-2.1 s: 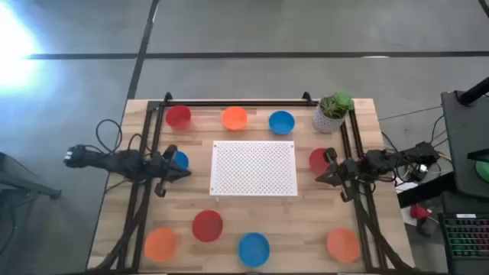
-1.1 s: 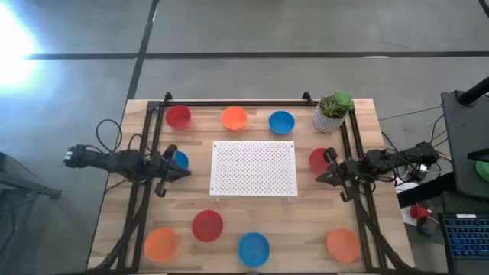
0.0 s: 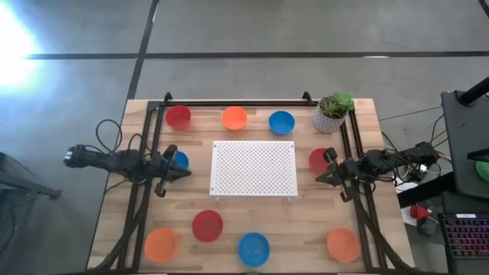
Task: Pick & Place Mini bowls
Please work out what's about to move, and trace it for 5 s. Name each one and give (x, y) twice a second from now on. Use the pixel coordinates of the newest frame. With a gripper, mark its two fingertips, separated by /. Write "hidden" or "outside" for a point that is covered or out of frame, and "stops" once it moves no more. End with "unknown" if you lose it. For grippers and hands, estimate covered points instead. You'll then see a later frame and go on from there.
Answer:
robot's left gripper: (192, 175)/(192, 175) (192, 175)/(192, 175) (192, 175)/(192, 175) (192, 175)/(192, 175) (192, 173)/(192, 173) (182, 144)/(182, 144) (173, 130)/(173, 130) (172, 121)/(172, 121) (176, 125)/(176, 125) (183, 125)/(183, 125) (188, 124)/(188, 124)
robot's right gripper: (316, 180)/(316, 180) (325, 171)/(325, 171) (335, 128)/(335, 128) (335, 113)/(335, 113) (331, 108)/(331, 108) (325, 114)/(325, 114) stops

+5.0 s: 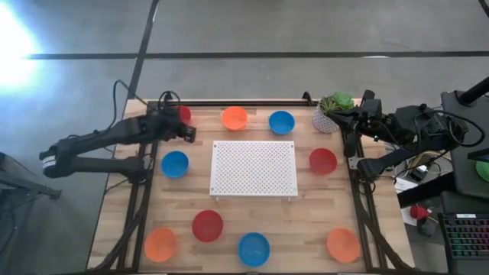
red mini bowl: (178, 118) (178, 118) (178, 118) (178, 118) (178, 118) (177, 117) (173, 112) hidden (217, 136) (225, 157) (228, 163)
robot's left gripper: (188, 124)/(188, 124) (189, 124)/(190, 124) (184, 124)/(189, 126) (183, 122)/(188, 125) (185, 122)/(190, 124) (186, 124)/(187, 124) (185, 113)/(185, 113) (200, 122)/(200, 122) (217, 154)/(217, 154) (223, 173)/(223, 173) (225, 179)/(225, 179)

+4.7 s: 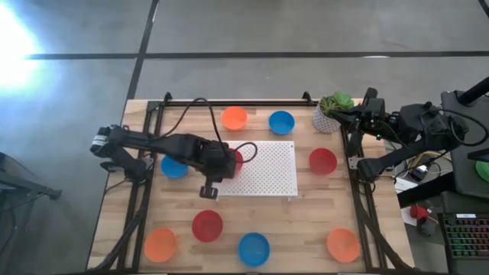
robot's left gripper: (225, 177)/(225, 177) (225, 179)/(225, 179) (225, 178)/(224, 181) (223, 176)/(223, 179) (225, 158)/(225, 161) (206, 118)/(207, 118) (194, 109)/(195, 109) stops
robot's right gripper: (328, 112)/(328, 112) (329, 112)/(329, 112) (329, 112)/(329, 112) (329, 112)/(329, 112) (329, 112)/(329, 112) (328, 111)/(328, 111) (328, 108)/(328, 108) (306, 113)/(306, 113) (293, 112)/(293, 112) (291, 113)/(291, 113) (291, 116)/(291, 116)

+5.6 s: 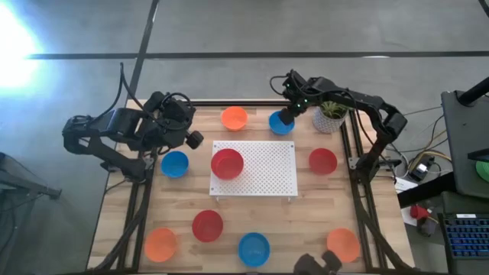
blue mini bowl: (281, 123) (281, 123) (281, 123) (281, 123) (281, 123) (281, 123) (280, 122) (280, 111) (276, 130) (268, 156) (265, 162)
robot's right gripper: (290, 113)/(290, 113) (289, 115)/(289, 115) (289, 115)/(289, 115) (288, 115)/(289, 115) (287, 115)/(290, 112) (286, 119)/(290, 115) (287, 120)/(287, 119) (288, 103)/(288, 103) (280, 121)/(280, 121) (270, 145)/(270, 145) (267, 151)/(267, 151)

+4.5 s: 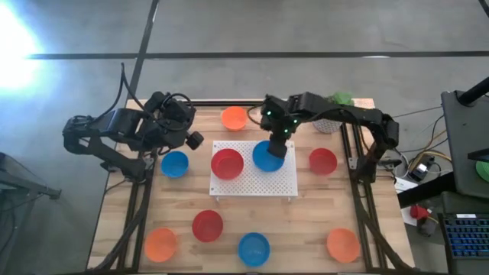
blue mini bowl: (268, 156) (265, 162) (260, 163) (259, 163) (259, 164) (259, 165) (259, 165) (259, 165) (257, 165) stops
robot's right gripper: (270, 145)/(270, 145) (267, 151)/(267, 151) (262, 153)/(262, 153) (261, 152)/(261, 152) (260, 154)/(261, 151) (258, 152)/(259, 147) (279, 153)/(279, 150) (286, 162)/(286, 161) (279, 166)/(279, 165) (273, 165)/(273, 165) (278, 161)/(278, 160)

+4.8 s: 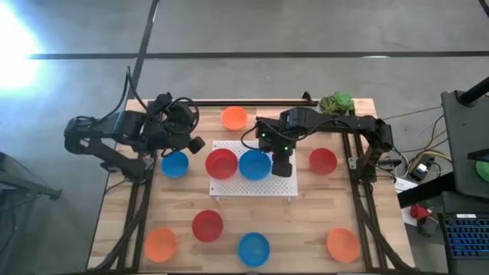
robot's left gripper: (198, 114)/(198, 114) (198, 111)/(198, 111) (202, 99)/(202, 99) (205, 100)/(205, 100) stops
robot's right gripper: (276, 164)/(276, 164) (279, 139)/(279, 138) (268, 106)/(268, 106) (256, 113)/(256, 112) (247, 122)/(247, 122) (241, 122)/(245, 118) (244, 122)/(249, 119) (242, 120)/(247, 117) (242, 121)/(246, 118) (243, 118)/(243, 118) (243, 103)/(243, 103)

